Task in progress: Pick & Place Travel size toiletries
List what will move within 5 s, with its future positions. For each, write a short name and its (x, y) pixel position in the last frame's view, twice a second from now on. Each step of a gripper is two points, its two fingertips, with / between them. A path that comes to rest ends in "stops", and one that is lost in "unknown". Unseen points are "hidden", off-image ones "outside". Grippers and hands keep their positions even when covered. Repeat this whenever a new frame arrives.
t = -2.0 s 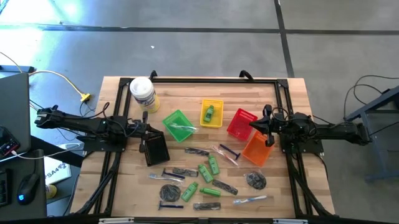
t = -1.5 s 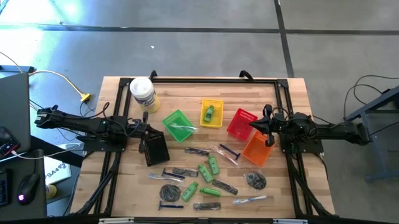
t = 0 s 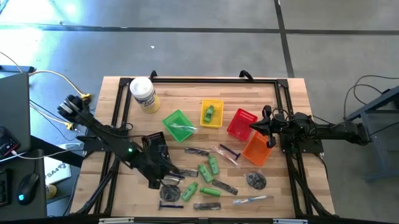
dark blue razor: (173, 174) (173, 174) (173, 174) (173, 174) (174, 175) (174, 175) (176, 176) (181, 174) (165, 161) (149, 145) (144, 139)
robot's left gripper: (174, 167)/(172, 173) (173, 171)/(171, 178) (173, 169)/(171, 176) (171, 169)/(170, 176) (171, 170)/(169, 177) (170, 173)/(170, 175) (171, 175)/(171, 177) (178, 171)/(177, 172) (164, 156)/(164, 157) (148, 142)/(148, 143) (149, 138)/(148, 139)

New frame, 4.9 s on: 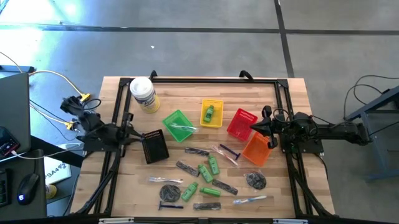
dark blue razor: (144, 139) (146, 142) (146, 143) (147, 143) (147, 143) (146, 142) (145, 134) (149, 126) (156, 136) (155, 142) (156, 146)
robot's left gripper: (146, 138)/(146, 139) (152, 143)/(152, 144) (152, 145)/(151, 145) (152, 145)/(151, 145) (152, 144)/(151, 146) (151, 144)/(151, 145) (149, 131)/(148, 132) (151, 125)/(151, 126) (154, 132)/(154, 133) (151, 137)/(151, 138) (153, 141)/(152, 142)

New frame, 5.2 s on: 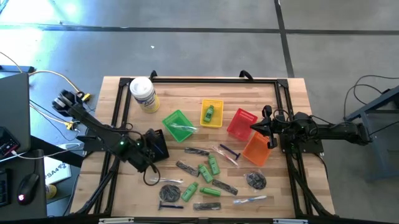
robot's left gripper: (153, 142)/(153, 142) (154, 138)/(154, 139) (154, 143)/(154, 144) (154, 144)/(153, 145) (153, 140)/(151, 143) (156, 137)/(156, 139) (164, 147)/(164, 147) (161, 130)/(161, 130) (160, 129)/(160, 129) (161, 132)/(161, 132) (161, 134)/(161, 134)

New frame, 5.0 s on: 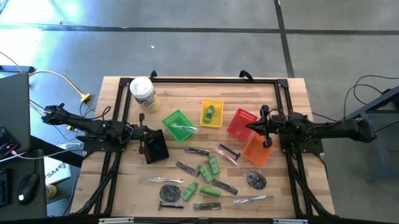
robot's right gripper: (246, 126)/(246, 125) (247, 121)/(247, 121) (244, 123)/(244, 123) (241, 129)/(241, 129) (229, 134)/(229, 134) (204, 144)/(204, 144) (186, 165)/(186, 165) (186, 171)/(187, 163) (187, 174)/(189, 165) stops

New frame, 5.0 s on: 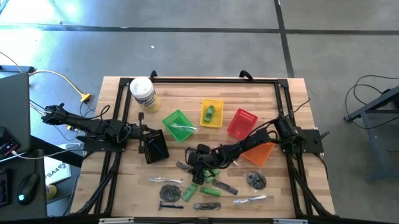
black comb in plastic wrapper: (187, 169) (187, 166) (184, 168) (183, 164) (196, 159) (230, 139) (236, 139) (231, 141) stops
robot's right gripper: (189, 172)/(190, 164) (190, 168)/(190, 167) (186, 167)/(186, 167) (187, 164)/(187, 164) (202, 156)/(202, 155) (237, 138)/(236, 138) (253, 134)/(253, 134) (242, 139)/(242, 139) (227, 149)/(227, 149) (230, 140)/(230, 140) (233, 132)/(233, 132)

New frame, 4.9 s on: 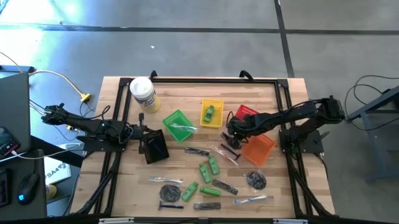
black comb in plastic wrapper: (231, 141) (231, 141) (231, 141) (231, 141) (231, 140) (230, 140) hidden (227, 141) (229, 139) (240, 135) (247, 132)
robot's right gripper: (233, 134)/(233, 134) (232, 130)/(232, 130) (227, 143)/(230, 138) (231, 145)/(234, 140) (230, 142)/(230, 142) (224, 139)/(224, 139) (223, 139)/(223, 139) (227, 139)/(227, 139) (230, 139)/(230, 139) (241, 133)/(241, 133) (247, 131)/(248, 131)

